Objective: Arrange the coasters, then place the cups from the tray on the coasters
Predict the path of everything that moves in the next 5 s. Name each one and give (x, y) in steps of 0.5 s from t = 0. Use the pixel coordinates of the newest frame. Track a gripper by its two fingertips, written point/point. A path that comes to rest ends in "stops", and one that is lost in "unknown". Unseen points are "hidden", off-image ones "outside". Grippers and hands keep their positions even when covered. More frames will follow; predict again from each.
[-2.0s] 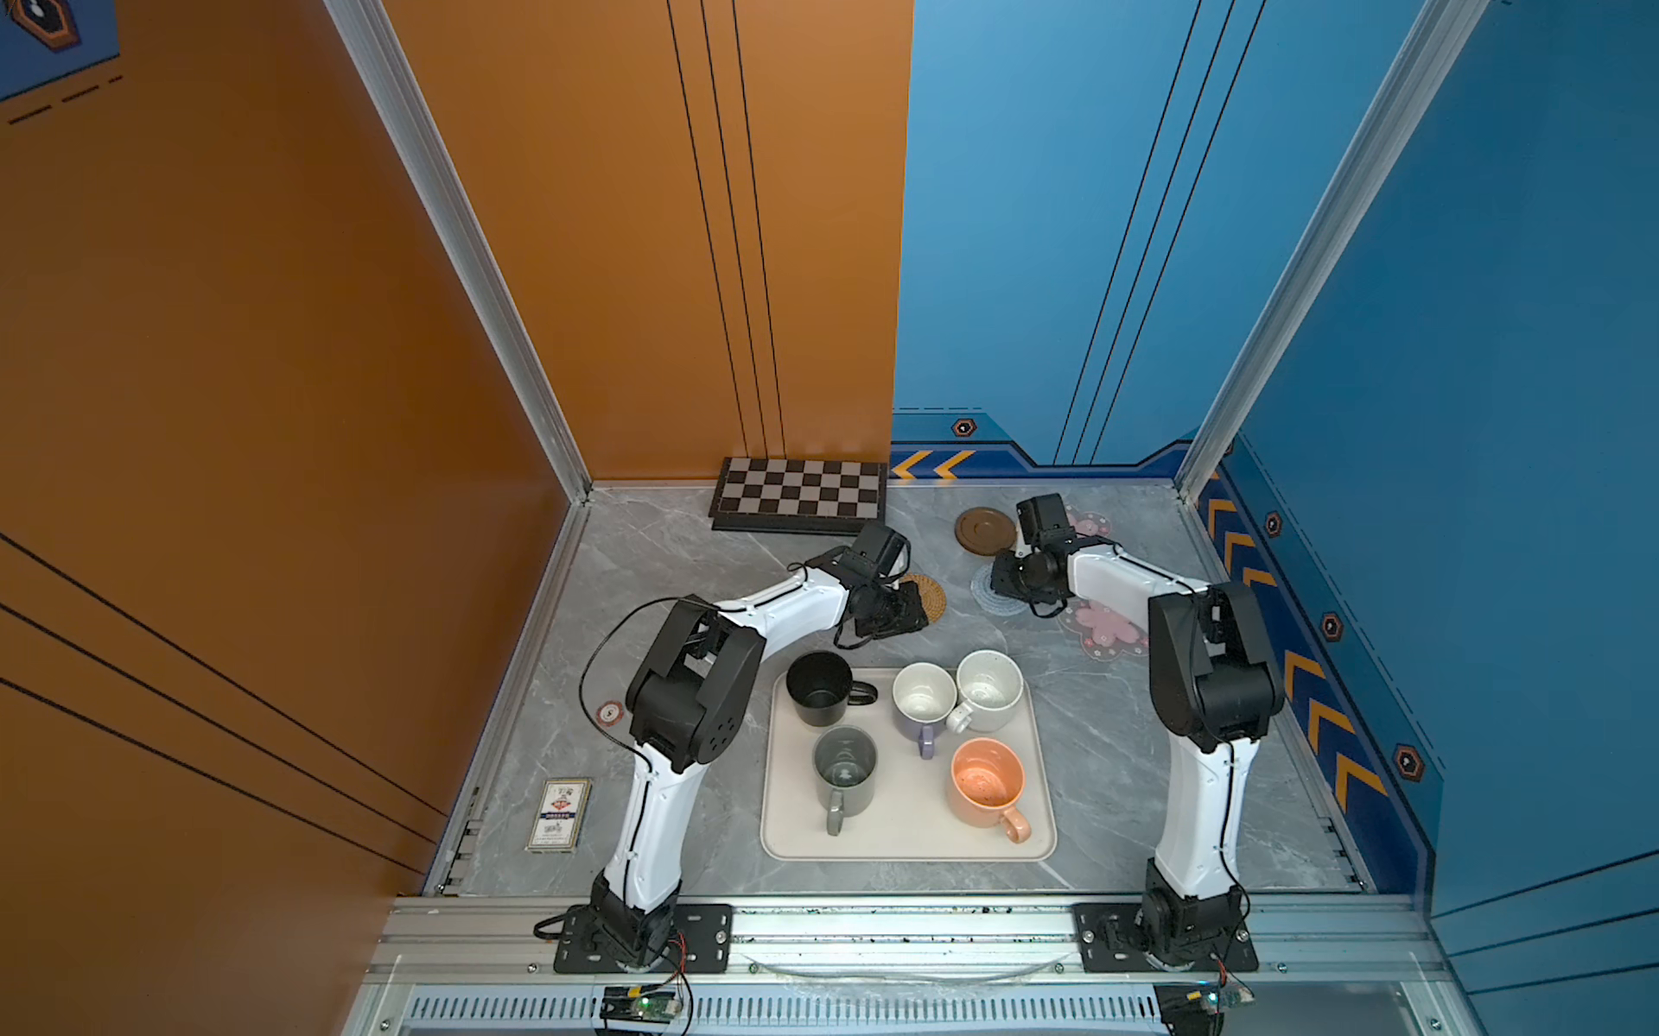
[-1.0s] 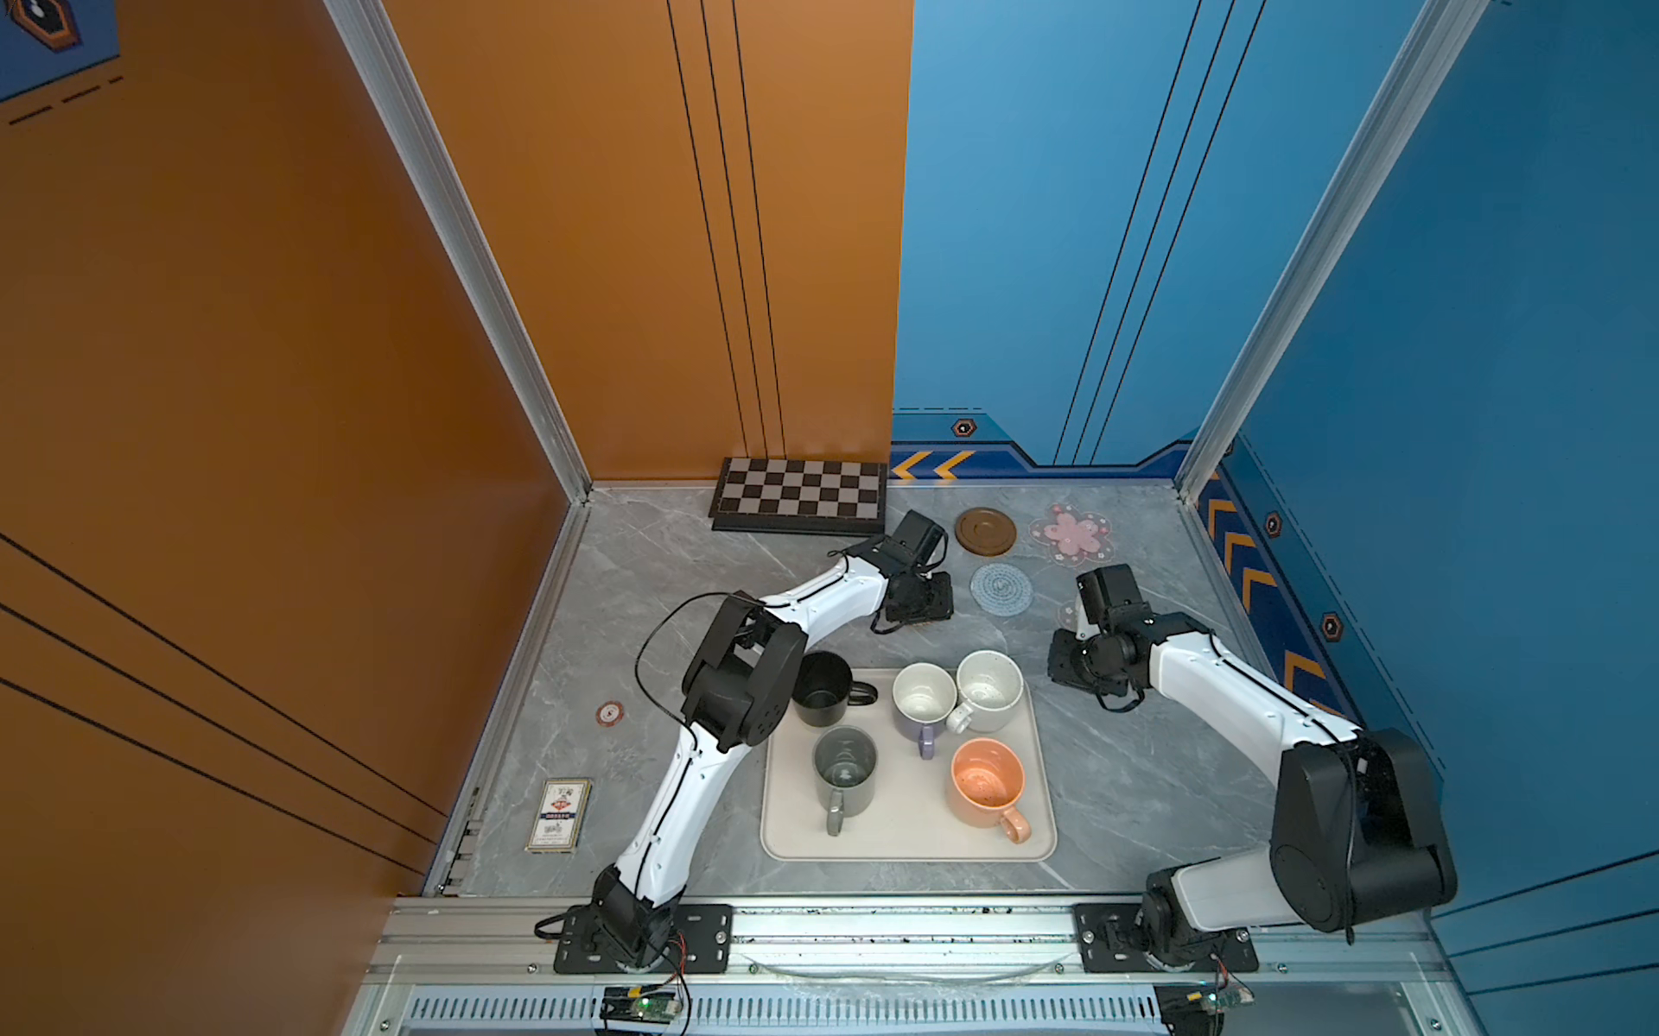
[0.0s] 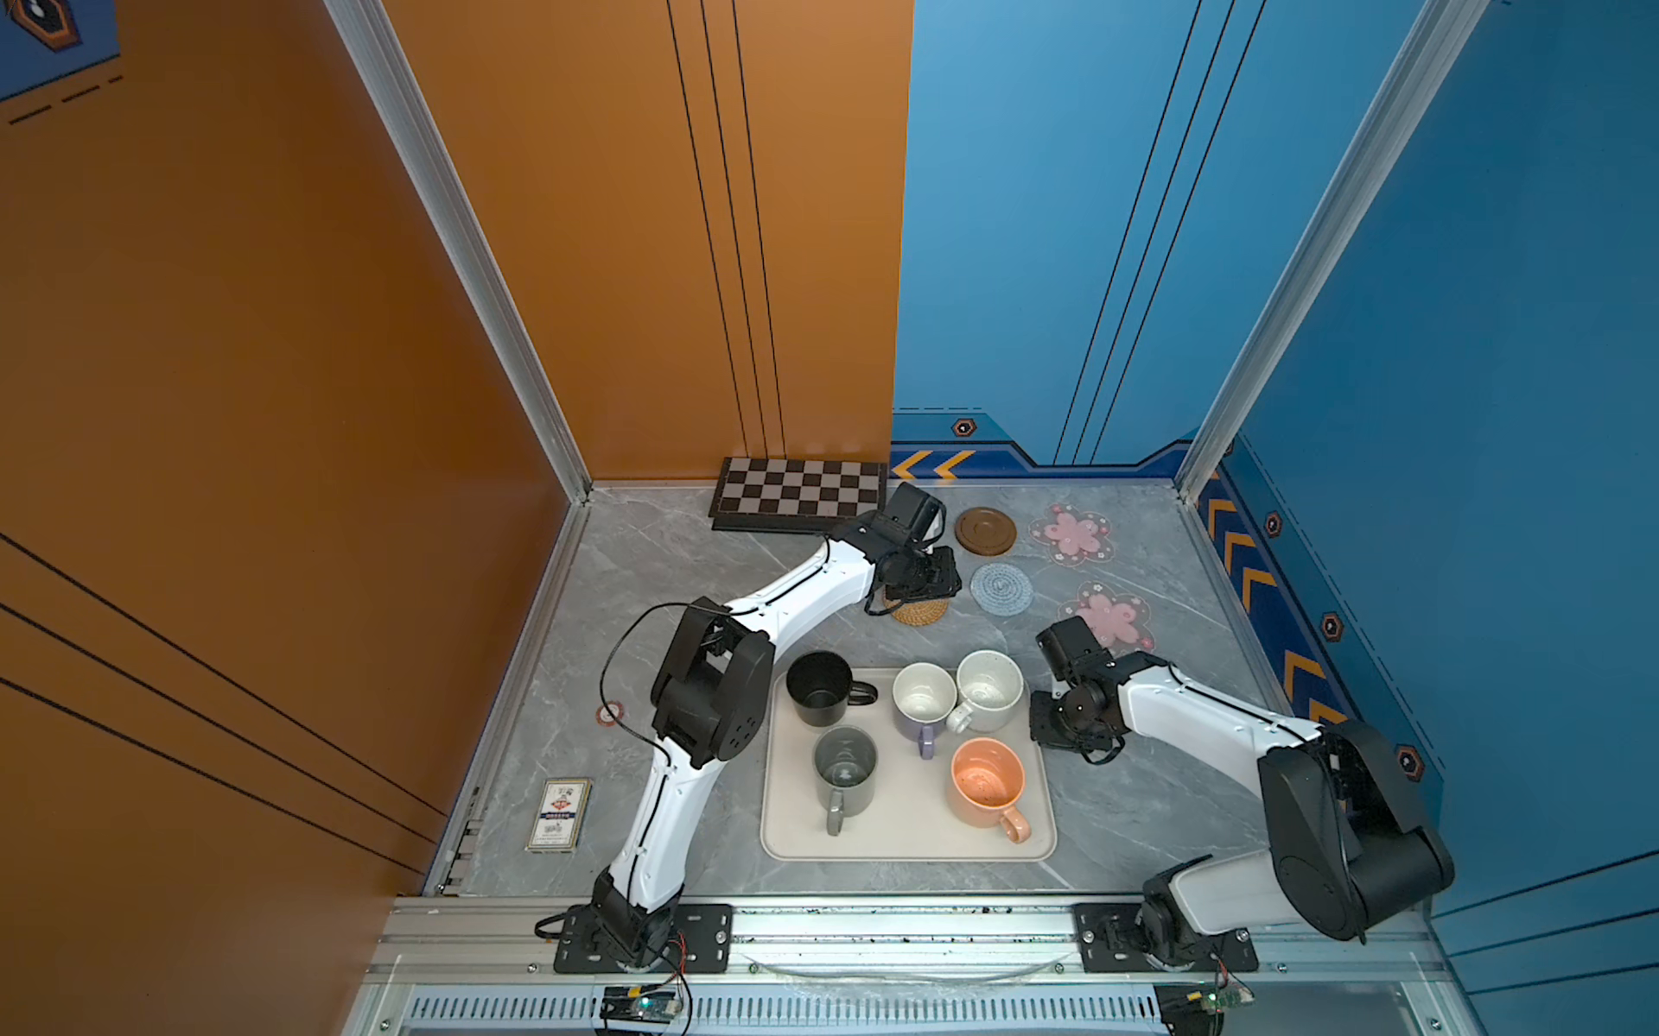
woven tan coaster: (915, 601) (915, 601) (915, 601) (915, 601) (927, 609) (958, 630) (970, 640) (974, 642) (1008, 662) (1024, 668) (1024, 668)
beige tray: (907, 764) (875, 766) (861, 767) stops
black mug: (824, 689) (792, 691) (778, 692) stops
white mug with purple handle: (923, 702) (890, 704) stops
plain white mug: (988, 689) (953, 691) stops
gray mug: (845, 772) (811, 776) (796, 777) stops
orange mug: (988, 782) (953, 782) (938, 782) stops
robot's left gripper: (937, 588)/(959, 584) (911, 594)/(934, 590) (892, 577)/(916, 573) (889, 586)/(912, 580) (898, 594)/(921, 588) (937, 621)/(961, 616) (946, 629)/(969, 623) (932, 578)/(955, 569) (894, 577)/(918, 568) (879, 570)/(905, 563) (849, 581)/(880, 575)
robot's right gripper: (1039, 737)/(1054, 740) (1011, 735)/(1024, 736) (997, 734)/(1011, 734) (1048, 652)/(1069, 658) (1042, 631)/(1061, 637) (999, 608)/(1017, 613) (968, 624)/(984, 629) (968, 631)/(982, 635) (1010, 660)/(1025, 664) (1031, 672)/(1047, 677) (1044, 634)/(1065, 641)

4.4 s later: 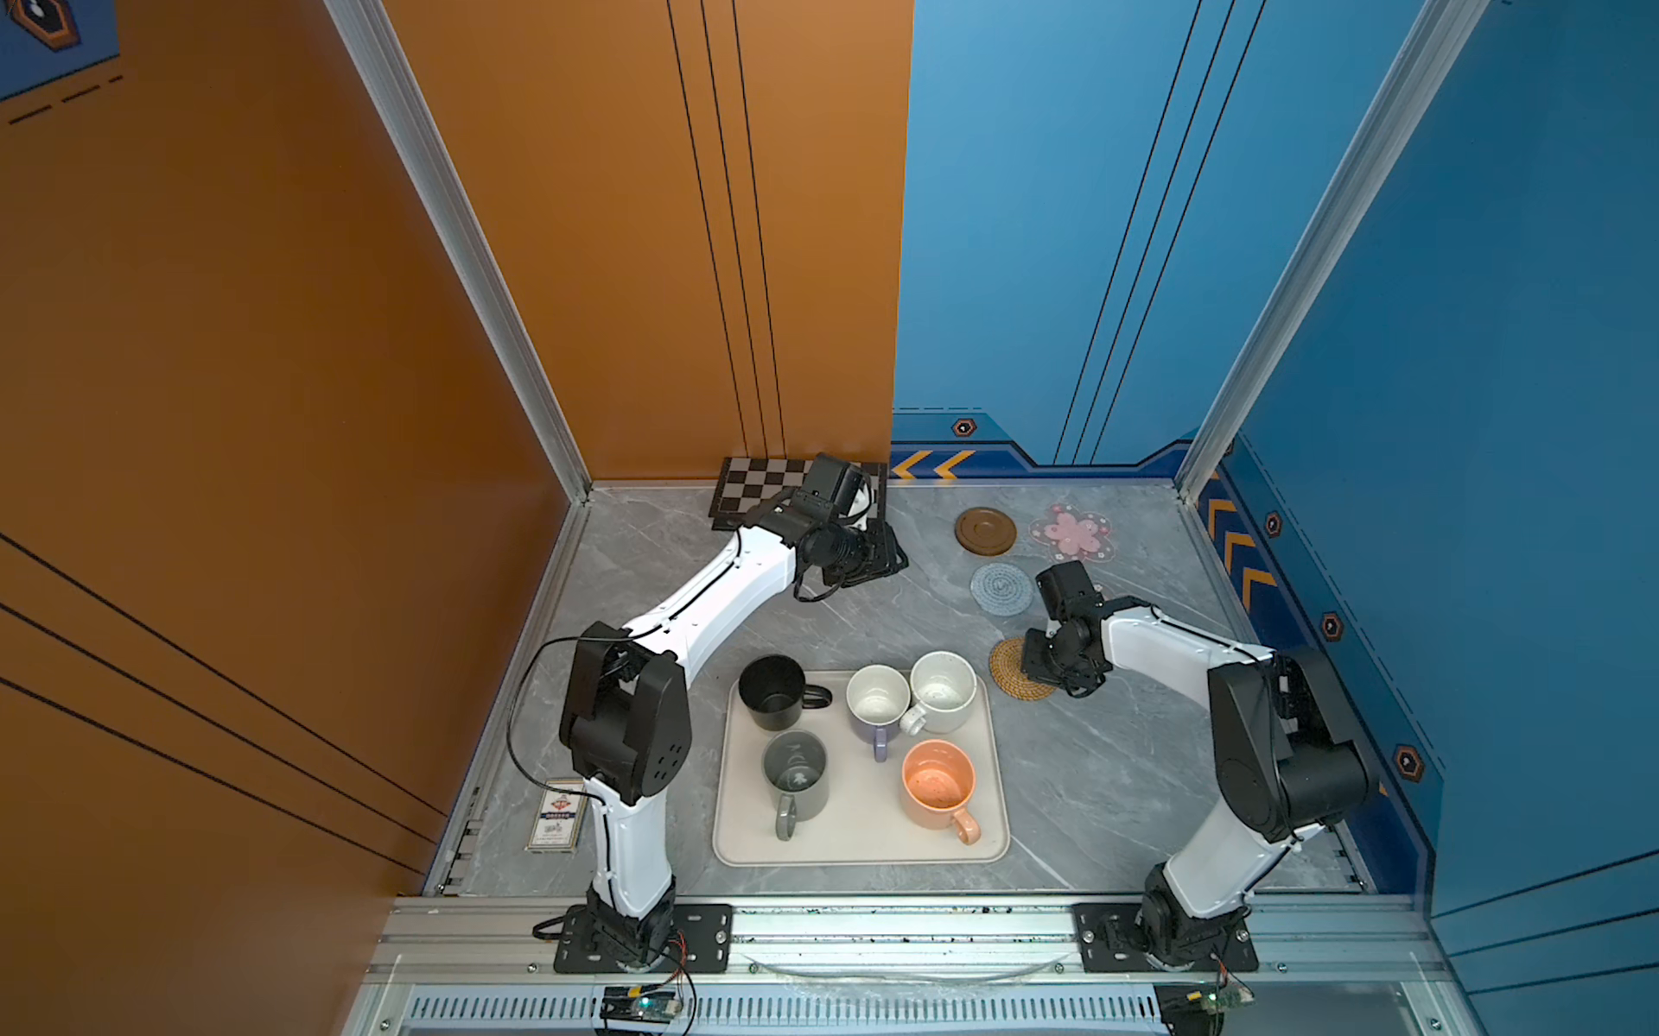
robot's left gripper: (883, 570)/(908, 563) (857, 582)/(887, 575) (788, 605)/(826, 602) (714, 639)/(758, 636) (696, 654)/(740, 648) (689, 652)/(733, 645) (683, 668)/(728, 660) stops
robot's right gripper: (1031, 672)/(1047, 677) (1035, 652)/(1053, 658) (1086, 603)/(1123, 615) (1088, 633)/(1131, 646) (1057, 664)/(1100, 670) (994, 742)/(1033, 729) (967, 791)/(1005, 766) (964, 839)/(1005, 807) (948, 844)/(985, 813) (959, 835)/(977, 821) (973, 824)/(982, 818)

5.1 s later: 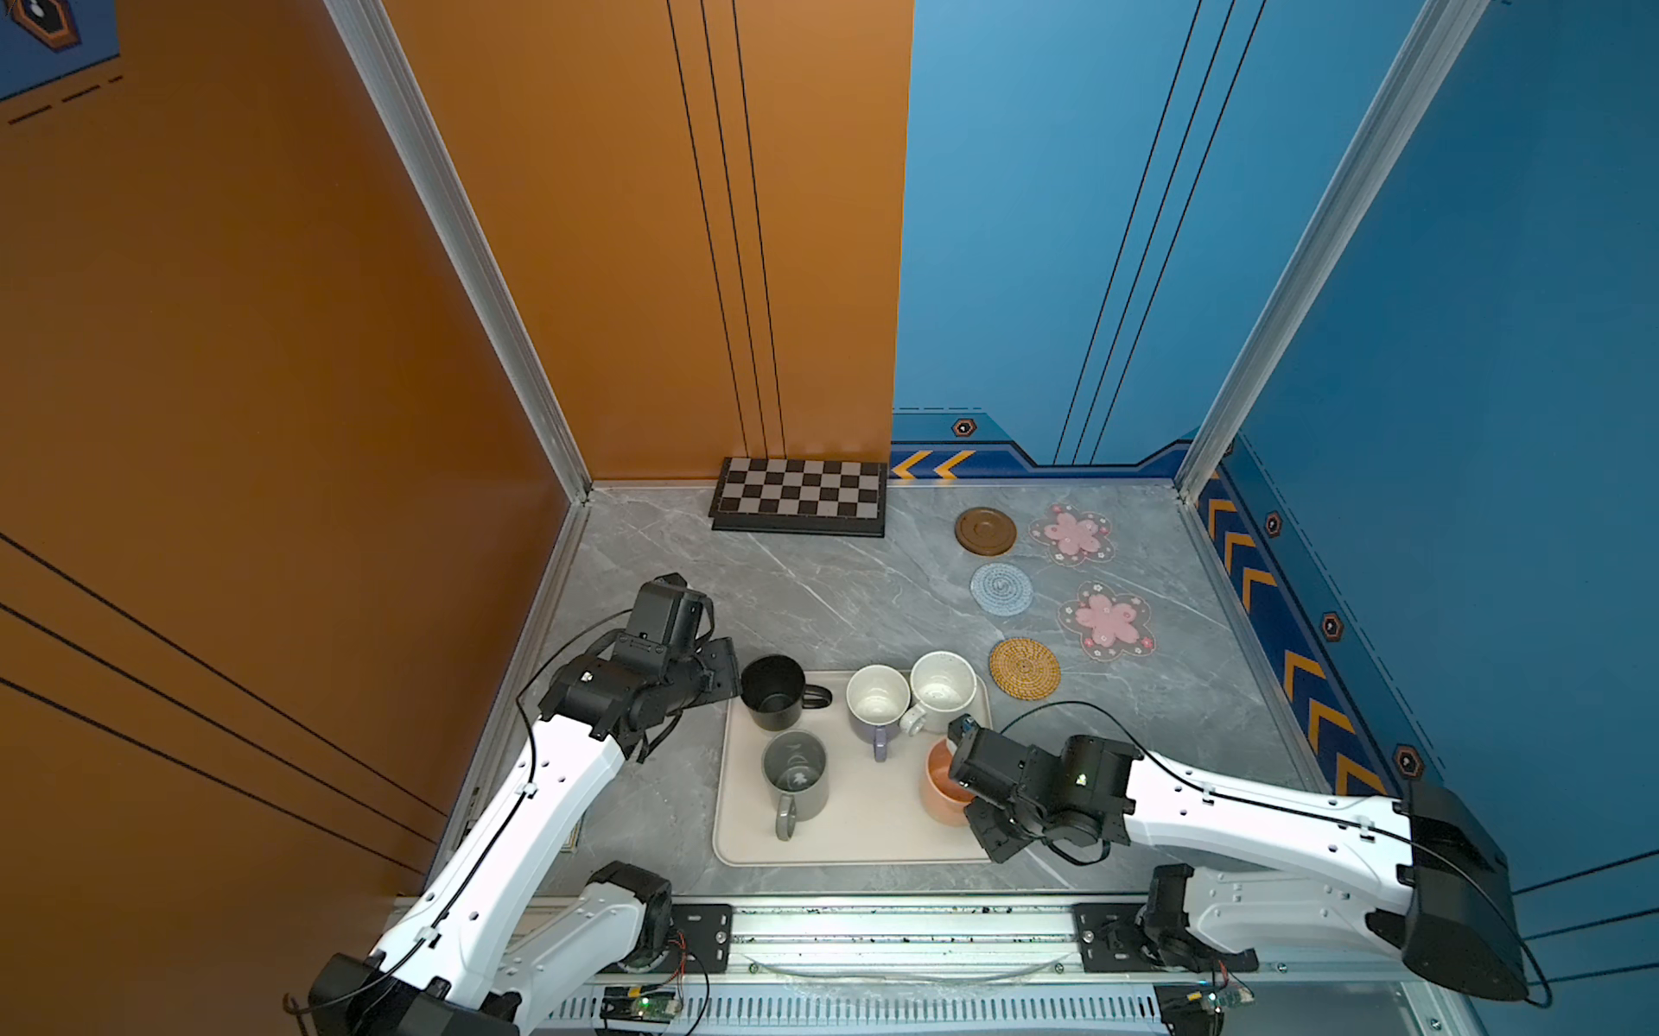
orange mug: (959, 780) (987, 723) (1016, 667) (1021, 610) (1005, 557) (996, 526) (994, 514) stops
robot's left gripper: (692, 675)/(735, 665) (694, 676)/(737, 665) (697, 662)/(740, 652) (702, 625)/(744, 616) (701, 594)/(744, 585) (717, 569)/(755, 560) (712, 547)/(746, 535) stops
robot's right gripper: (981, 824)/(990, 818) (1021, 786)/(1030, 781) (1035, 710)/(1046, 708) (1037, 649)/(1047, 647) (1015, 589)/(1025, 587) (1007, 560)/(1017, 559) (1000, 535)/(1008, 534) stops

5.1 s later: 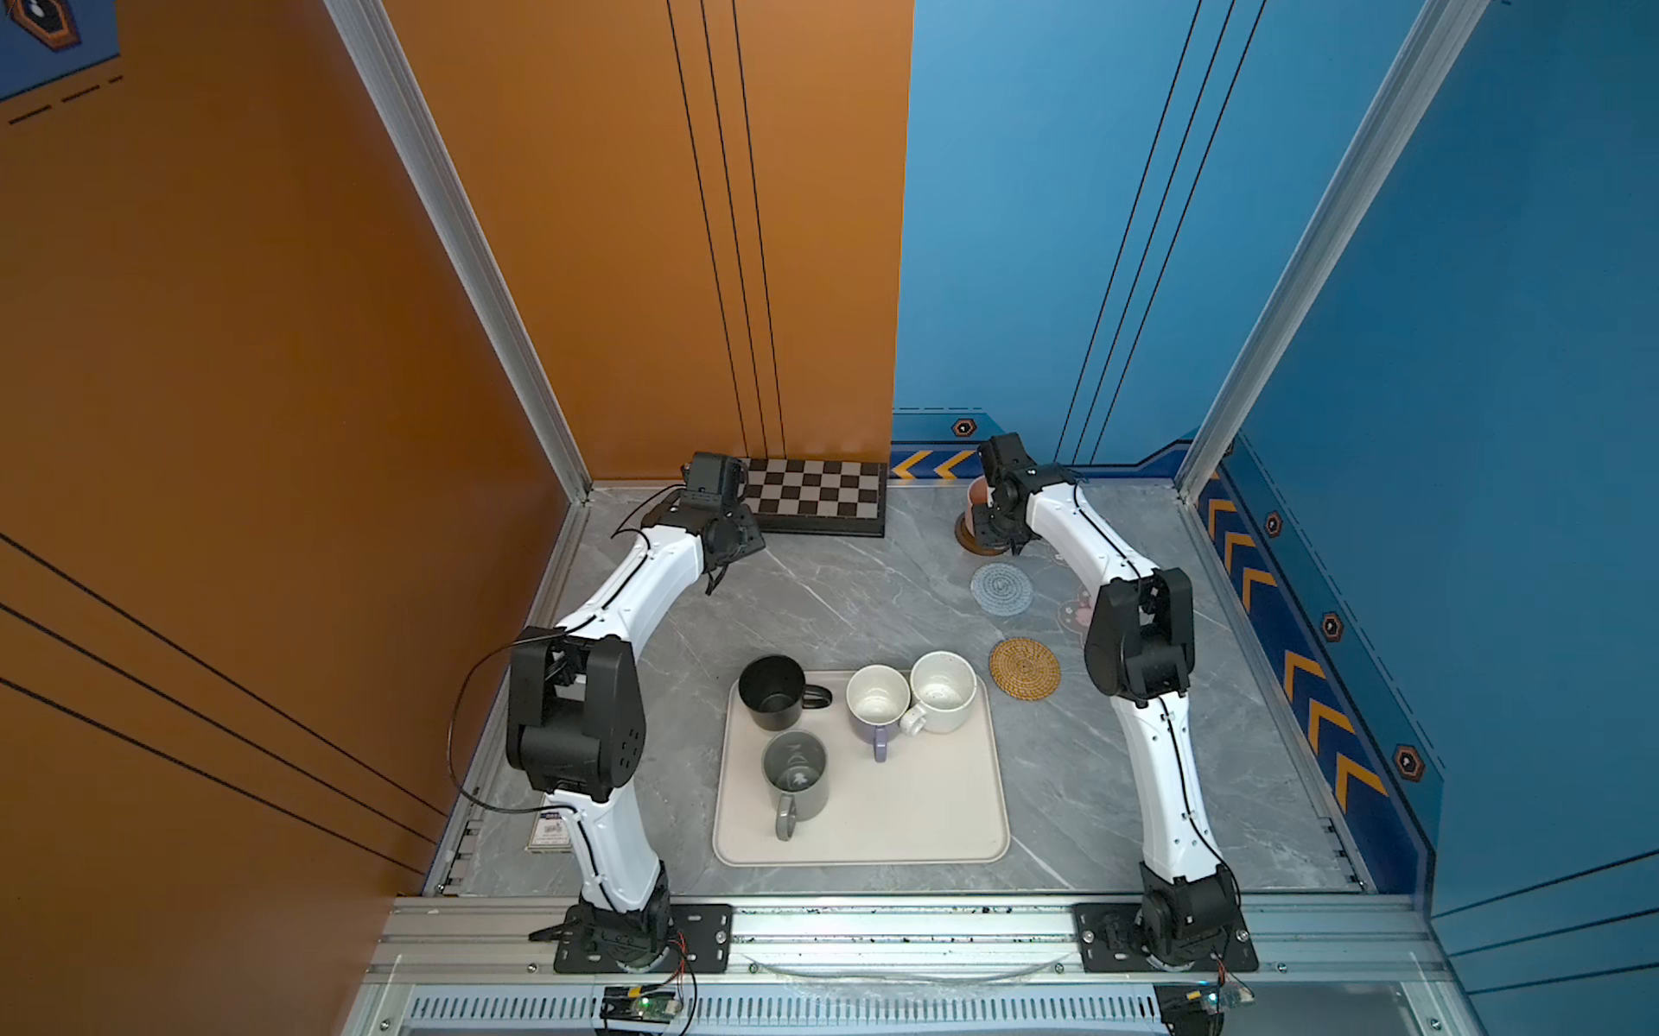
robot's left gripper: (720, 548)/(750, 534) (721, 549)/(751, 536) (721, 549)/(752, 536) (722, 549)/(752, 536) (722, 550)/(752, 536) (711, 552)/(744, 537) (705, 583)/(742, 571) (718, 654)/(759, 647) (718, 677)/(759, 672) (716, 692)/(758, 688) (716, 692)/(758, 687)
robot's right gripper: (995, 534)/(1003, 533) (996, 534)/(1004, 534) (994, 535)/(1002, 535) (991, 531)/(1006, 531) (985, 527)/(1009, 526) (989, 506)/(1016, 503) (989, 561)/(1020, 554) (978, 640)/(1012, 633) (959, 697)/(992, 692) (920, 734)/(951, 727) (891, 740)/(922, 733)

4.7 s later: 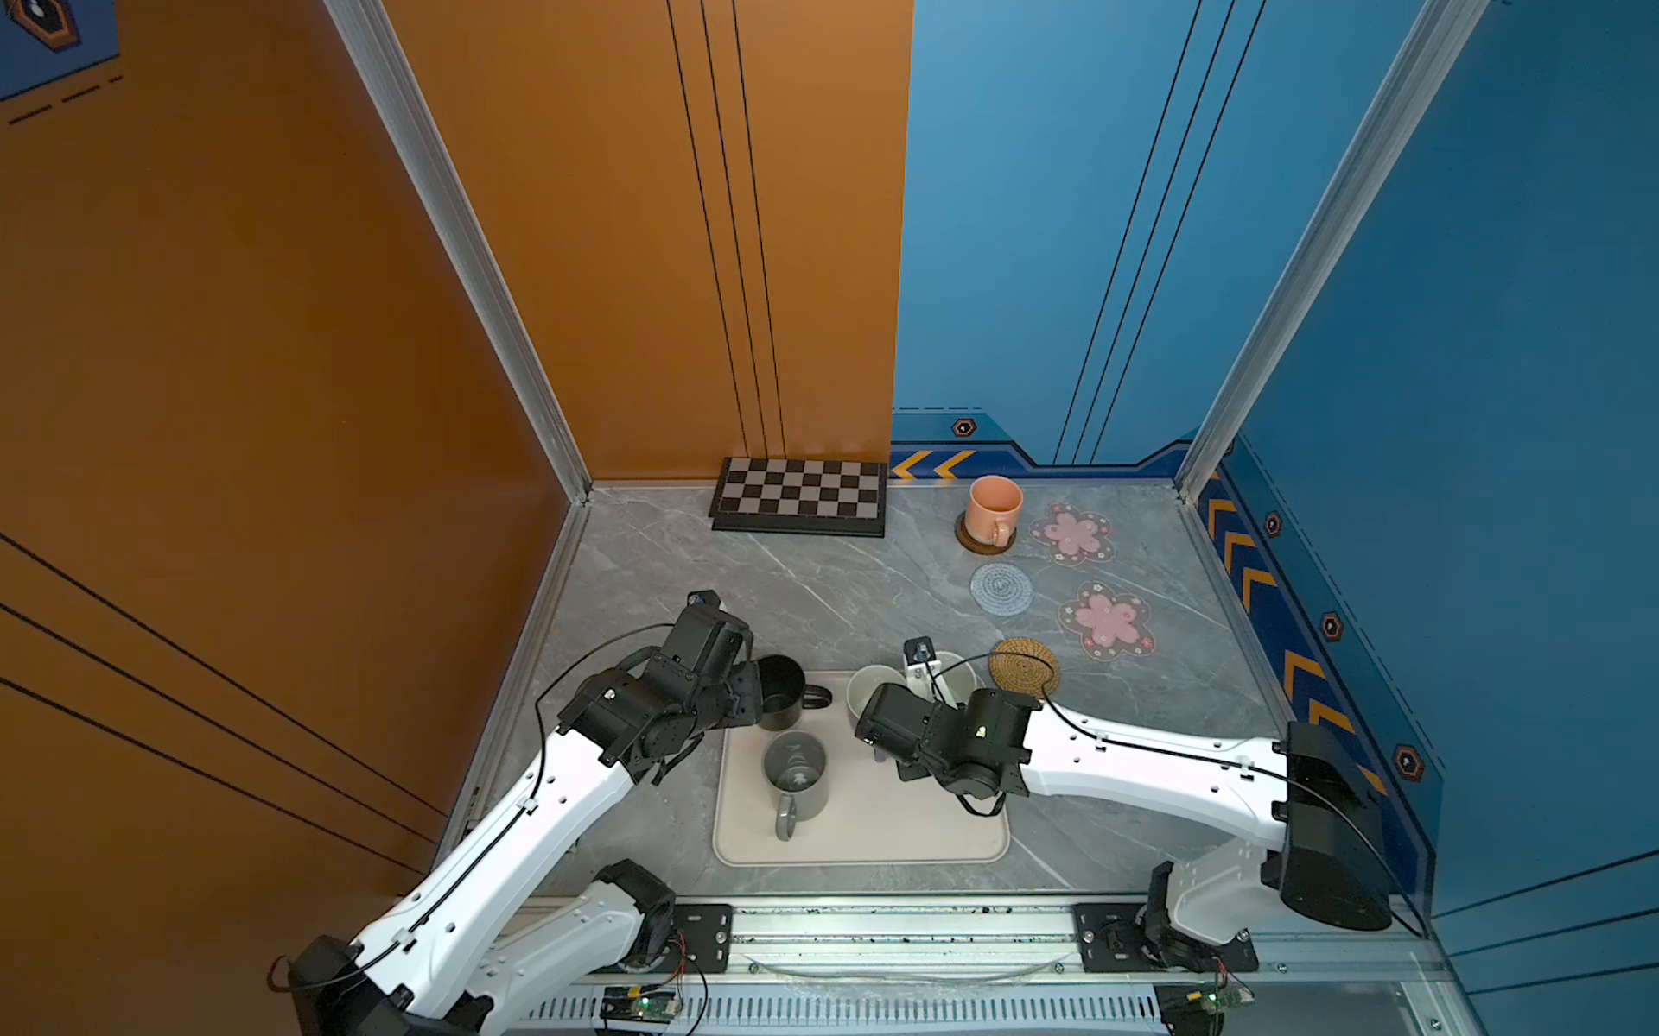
robot's left gripper: (715, 692)/(758, 687) (716, 692)/(758, 688) (731, 716)/(773, 715) (756, 764)/(797, 772) (740, 821)/(784, 832) (772, 811)/(804, 817) (785, 809)/(805, 811) (790, 809)/(800, 810) (822, 801)/(832, 804) (902, 741)/(912, 746) (968, 641)/(977, 646)
robot's right gripper: (908, 732)/(940, 726) (888, 743)/(918, 736) (892, 741)/(922, 735) (948, 710)/(980, 709) (1016, 680)/(1051, 686) (1025, 686)/(1062, 693) (1031, 690)/(1068, 697) (1056, 681)/(1094, 691) (1077, 676)/(1115, 687) (1084, 674)/(1124, 687) (1101, 670)/(1143, 687)

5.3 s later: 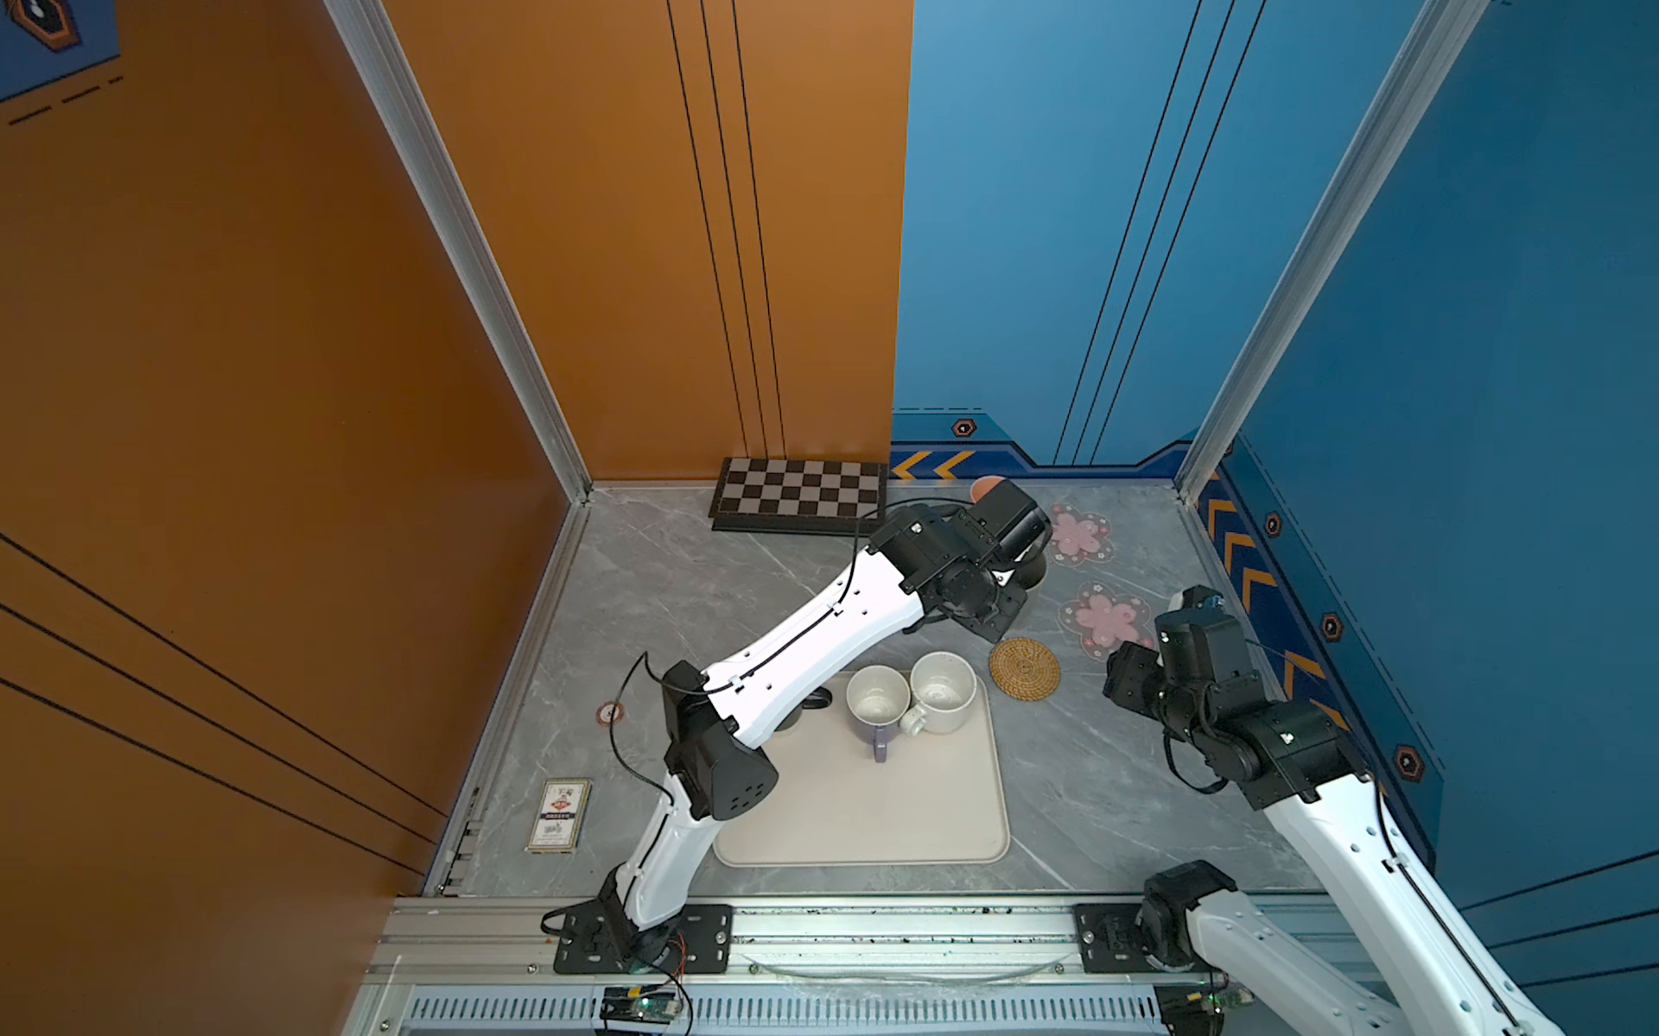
robot's left gripper: (981, 604)/(990, 610) (975, 588)/(982, 592) (999, 578)/(1005, 582) (1001, 581)/(1008, 584) (995, 583)/(1002, 586) (990, 588)/(997, 592) (988, 588)/(997, 593) (985, 584)/(999, 590) (992, 581)/(1006, 587) (995, 585)/(1009, 590) (960, 517)/(977, 523)

